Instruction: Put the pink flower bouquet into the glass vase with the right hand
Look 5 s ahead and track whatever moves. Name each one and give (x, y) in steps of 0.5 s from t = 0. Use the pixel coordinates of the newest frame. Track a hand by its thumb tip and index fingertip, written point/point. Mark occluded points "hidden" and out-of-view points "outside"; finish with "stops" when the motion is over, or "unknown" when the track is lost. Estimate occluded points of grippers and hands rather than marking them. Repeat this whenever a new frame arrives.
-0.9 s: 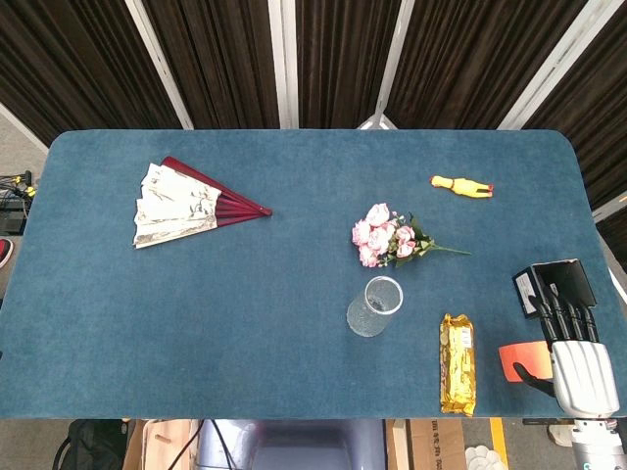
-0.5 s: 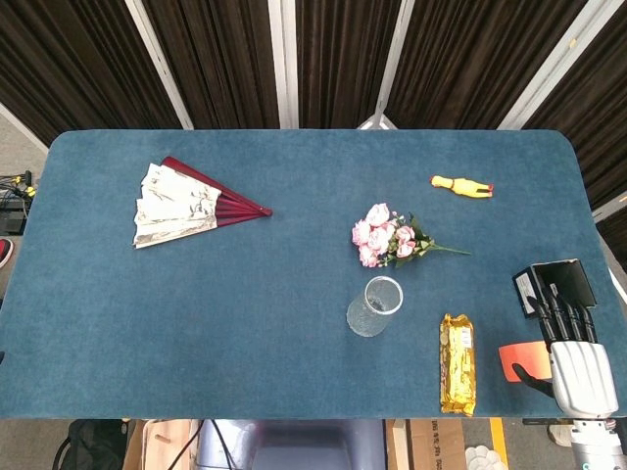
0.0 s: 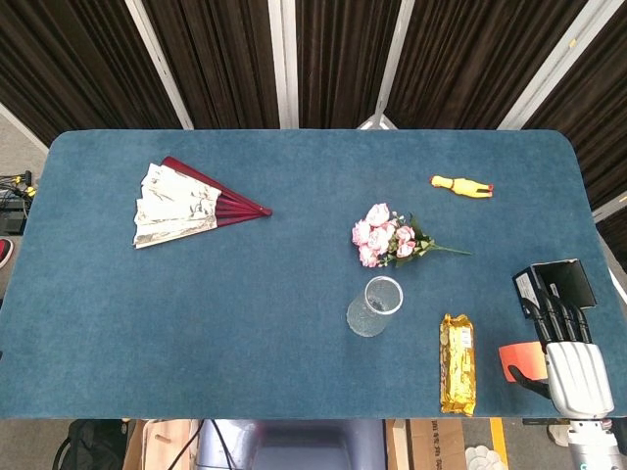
pink flower bouquet: (394, 238) (394, 238) (394, 238) (394, 238) (394, 238) (394, 238) (394, 238) (391, 237) (400, 206) (454, 162) (467, 150)
right robot hand: (510, 367)/(523, 299) (489, 341)/(497, 272) (441, 289)/(441, 221) (414, 271)/(409, 204) (399, 265)/(400, 207) (391, 260)/(389, 204) (388, 256)/(390, 216) (386, 254)/(388, 225) (399, 226)/(404, 205) (447, 185)/(456, 170) (455, 186)/(465, 169)

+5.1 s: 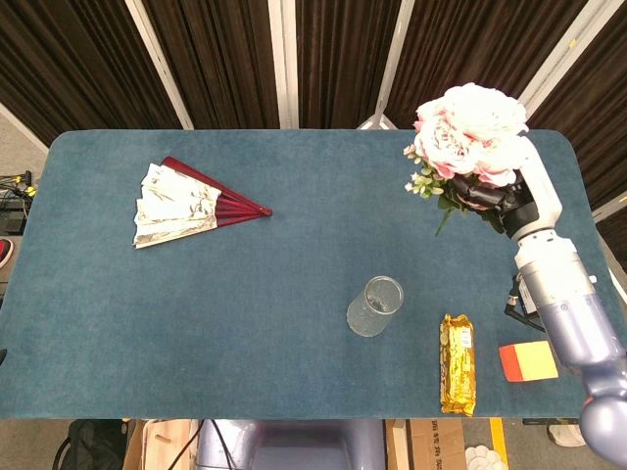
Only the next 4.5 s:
pink flower bouquet: (467, 150) (438, 189) (420, 212) (417, 220) (410, 238) (391, 264) (370, 277) (375, 279) stops
right robot hand: (454, 188)/(464, 170) (430, 221)/(442, 204) (414, 242)/(426, 225) (410, 245)/(422, 230) (407, 261)/(416, 244) (391, 291)/(401, 263) (383, 308)/(397, 244) (449, 313)/(463, 231) (522, 333)/(548, 247) (540, 353)/(572, 268)

